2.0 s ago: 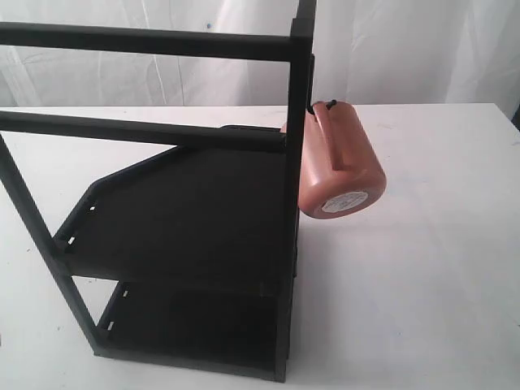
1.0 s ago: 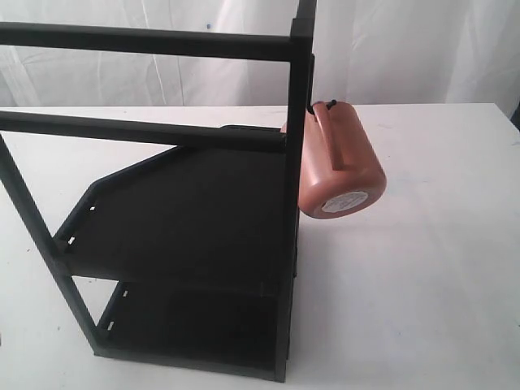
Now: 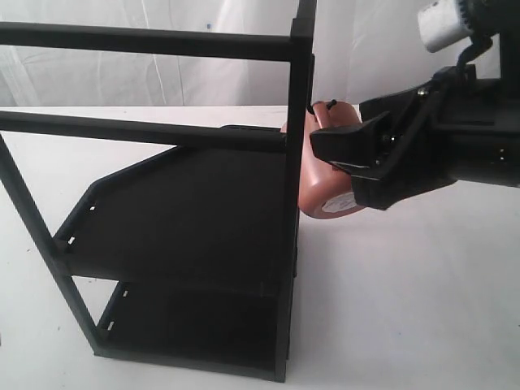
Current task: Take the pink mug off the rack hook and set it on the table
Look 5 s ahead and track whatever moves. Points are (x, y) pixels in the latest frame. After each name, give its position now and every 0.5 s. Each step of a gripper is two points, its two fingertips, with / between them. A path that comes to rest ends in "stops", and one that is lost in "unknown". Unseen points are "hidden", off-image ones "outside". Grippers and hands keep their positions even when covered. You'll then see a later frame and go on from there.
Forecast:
pink mug: (336, 159) (333, 158) (334, 158) (337, 154) (344, 146) (350, 138) (394, 146) (454, 161) (435, 146) (421, 170) (397, 178)
robot's right gripper: (311, 145)/(357, 115) (313, 142)/(350, 121) (308, 131)/(343, 110) (305, 132)/(334, 116) (314, 127)/(324, 122) (331, 98)/(342, 93) (384, 124)/(395, 120) (457, 140)/(470, 137) (425, 132)/(437, 129) (407, 158)/(417, 156) (371, 168)/(379, 166)

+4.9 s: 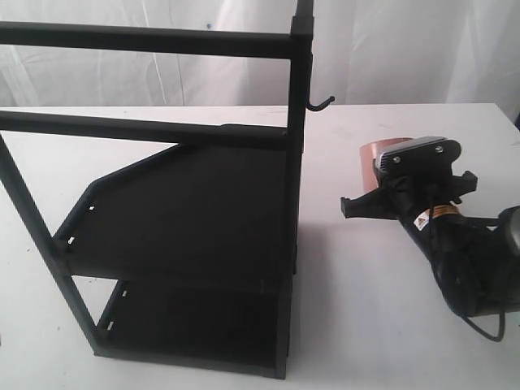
pink mug: (390, 175) (423, 190) (420, 190) (408, 190) (411, 190) stops
robot's right gripper: (377, 165)/(386, 163) (367, 191)/(371, 190) (367, 191)/(371, 190) (349, 207)/(368, 199) (354, 209)/(377, 200) (362, 218)/(390, 207) (384, 227)/(417, 220) (467, 105)/(497, 102) outside outside outside

